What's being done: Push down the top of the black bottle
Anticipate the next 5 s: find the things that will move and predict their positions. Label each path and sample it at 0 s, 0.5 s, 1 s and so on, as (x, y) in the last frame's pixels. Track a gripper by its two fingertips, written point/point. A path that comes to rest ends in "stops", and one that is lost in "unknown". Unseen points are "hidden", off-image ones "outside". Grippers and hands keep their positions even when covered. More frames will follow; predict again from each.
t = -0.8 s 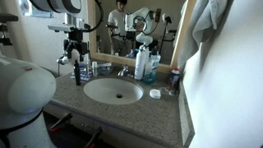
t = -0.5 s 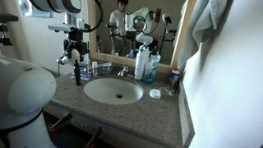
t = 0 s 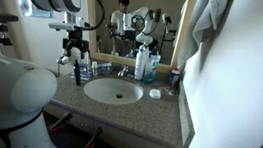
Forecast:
gripper: (83, 59)/(70, 57) (84, 57)/(74, 56) (78, 55)/(76, 55) (72, 55)/(72, 55) (72, 58)/(71, 58) (72, 59)/(72, 59) (73, 57)/(73, 57) (76, 58)/(76, 58) (77, 58)/(77, 58) stops

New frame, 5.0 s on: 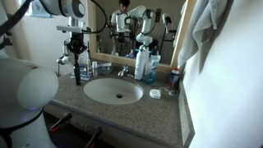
gripper: (77, 60)/(77, 59) (77, 60)/(77, 60) (77, 60)/(77, 60) (77, 60)/(77, 60) (76, 60)/(75, 60) (77, 60)/(77, 60) (78, 60)/(78, 60) (80, 59)/(80, 59) (82, 55)/(82, 55) (84, 47)/(83, 47) (90, 40)/(81, 39)

